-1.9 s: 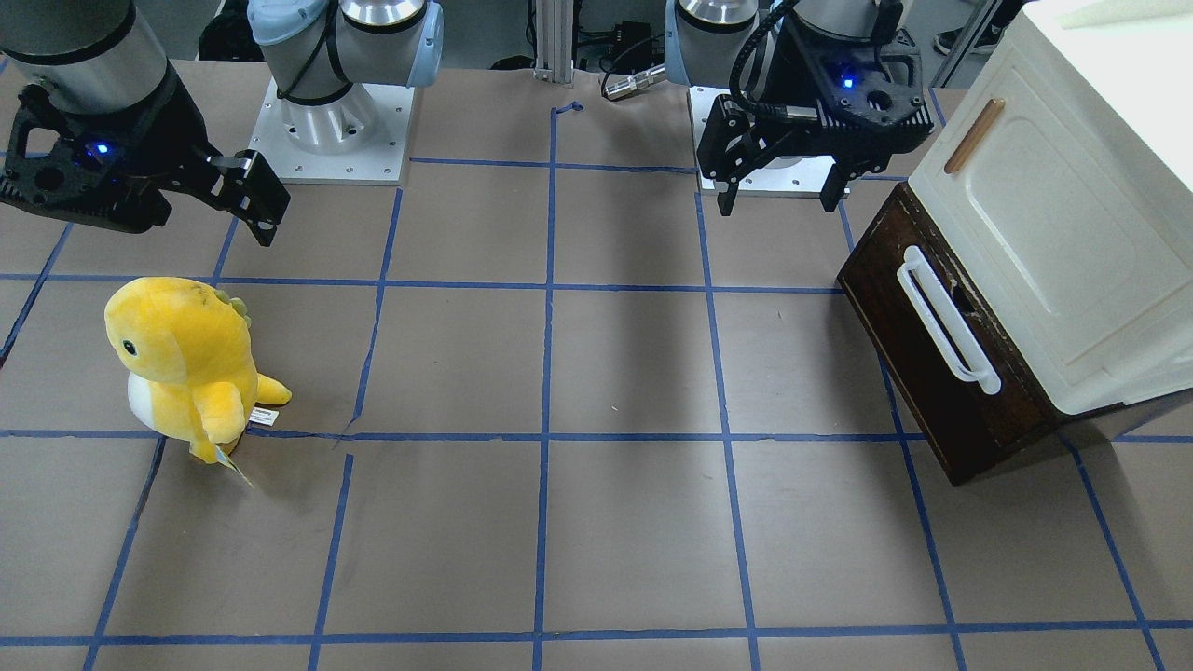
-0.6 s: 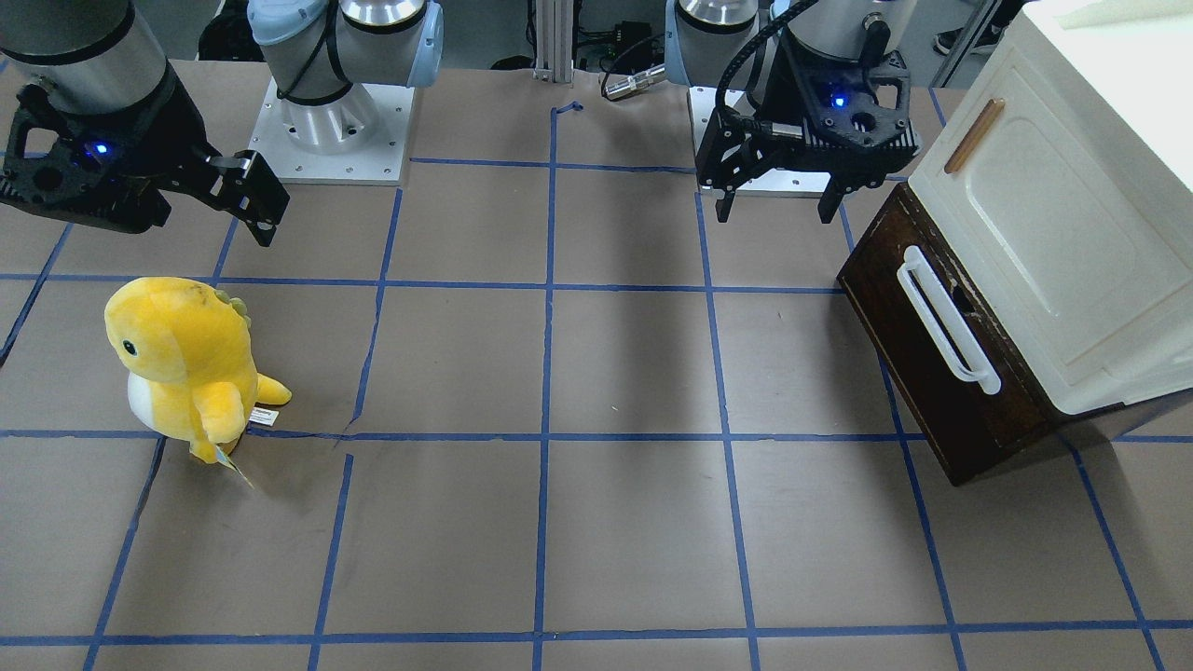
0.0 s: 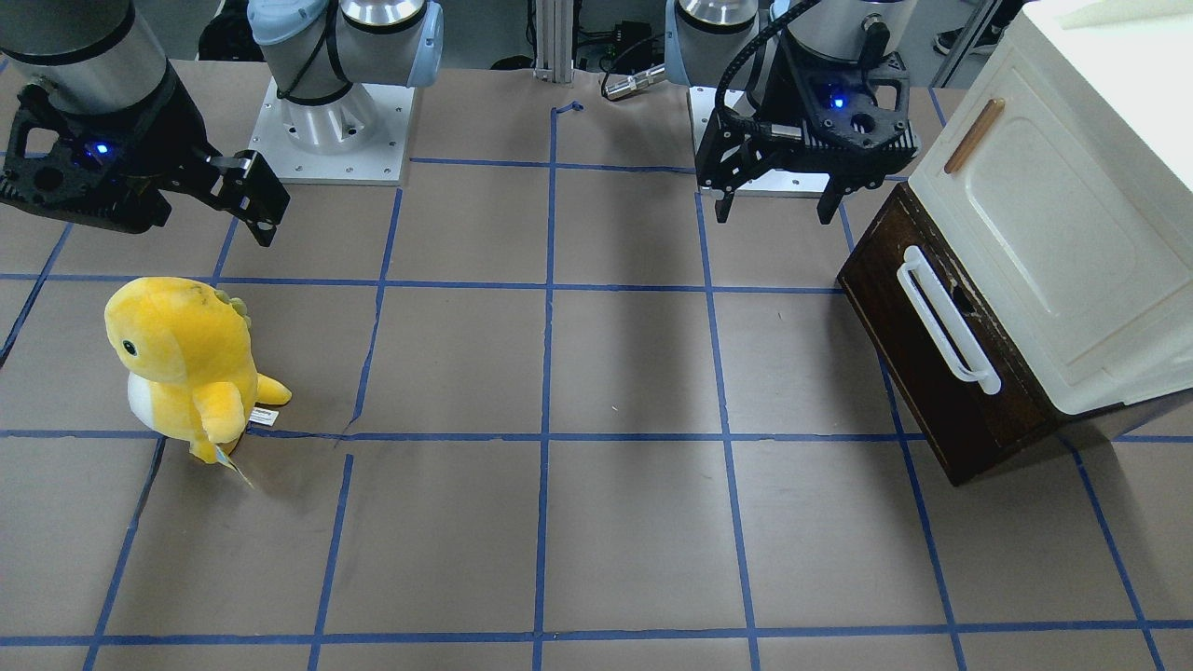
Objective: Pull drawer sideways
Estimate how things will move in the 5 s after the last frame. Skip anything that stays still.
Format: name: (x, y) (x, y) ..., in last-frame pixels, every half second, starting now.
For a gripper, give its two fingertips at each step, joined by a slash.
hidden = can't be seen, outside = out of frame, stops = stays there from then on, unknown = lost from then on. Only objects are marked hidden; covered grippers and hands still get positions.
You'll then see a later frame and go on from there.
robot's left gripper: (817, 218)/(724, 219) (796, 234)/(711, 239) (791, 262)/(720, 277) (863, 275)/(794, 299) (941, 297)/(877, 320) (945, 315)/(889, 338) (941, 324)/(890, 343) (949, 325)/(905, 340) (962, 322)/(921, 336) (958, 323)/(935, 332) (953, 324)/(941, 329)

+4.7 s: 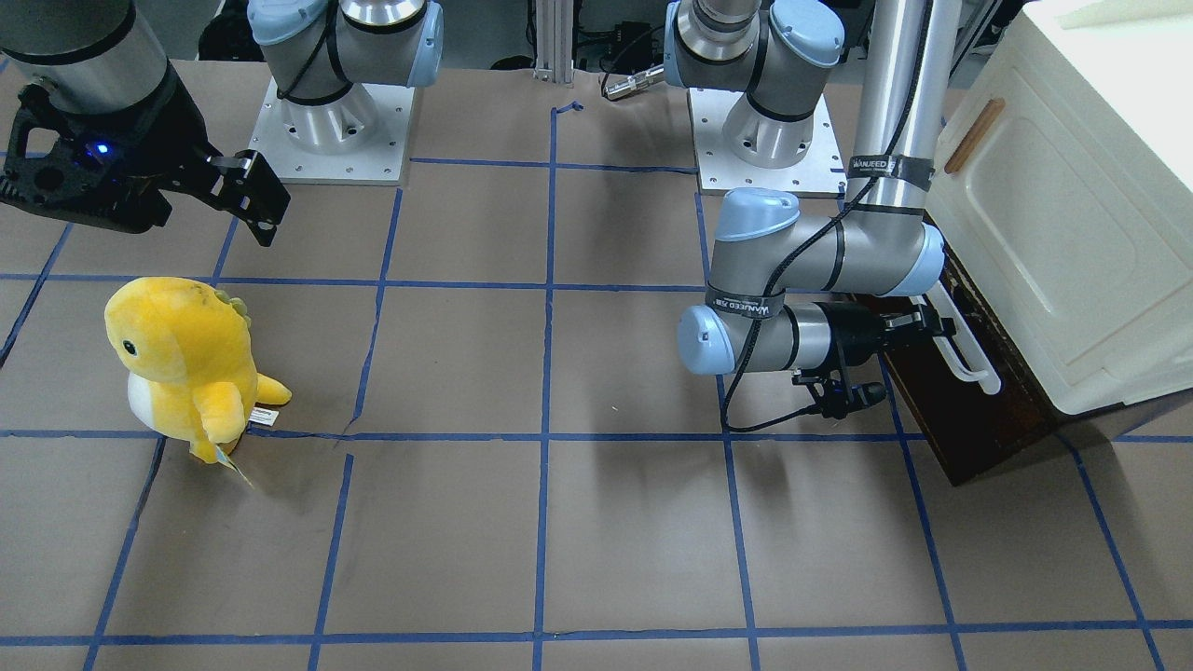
dark brown drawer with white handle: (1035, 319) (1034, 319) (1033, 319) (1033, 319) (1029, 320) (1026, 320) (1017, 322) (1006, 325) (995, 327) (987, 329) (980, 331)
robot's left gripper: (954, 324)/(940, 330) (953, 323)/(940, 328) (952, 324)/(939, 329) (951, 326)/(939, 331) (949, 326)/(936, 331) (943, 327)/(930, 332) (936, 329)/(924, 333) (927, 331)/(915, 336) (913, 334)/(901, 338) (902, 336)/(890, 340) (897, 339)/(886, 343)

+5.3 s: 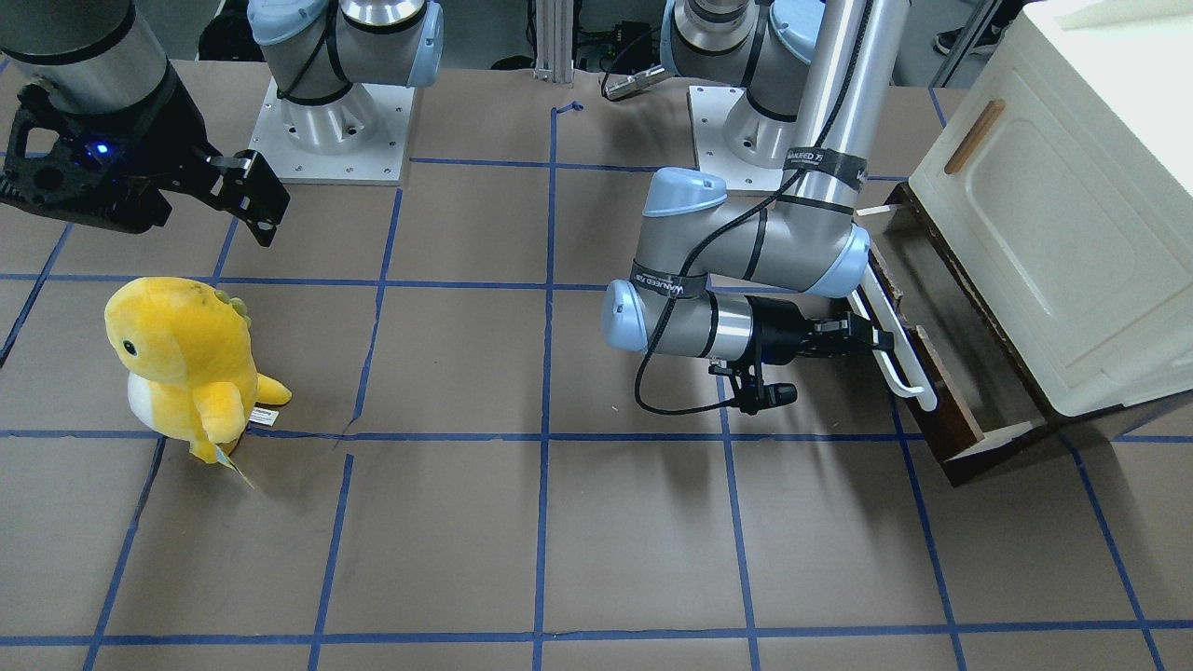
dark brown drawer with white handle: (977, 332) (968, 334) (961, 336) stops
robot's left gripper: (894, 341)/(882, 344) (886, 343)/(875, 346) (877, 347)/(867, 350) (873, 349)/(862, 352) (874, 349)/(855, 354) (876, 341)/(836, 353) (857, 311)/(793, 335) (837, 265)/(753, 294) (810, 240)/(725, 261) (830, 241)/(740, 245) (858, 232)/(766, 233)

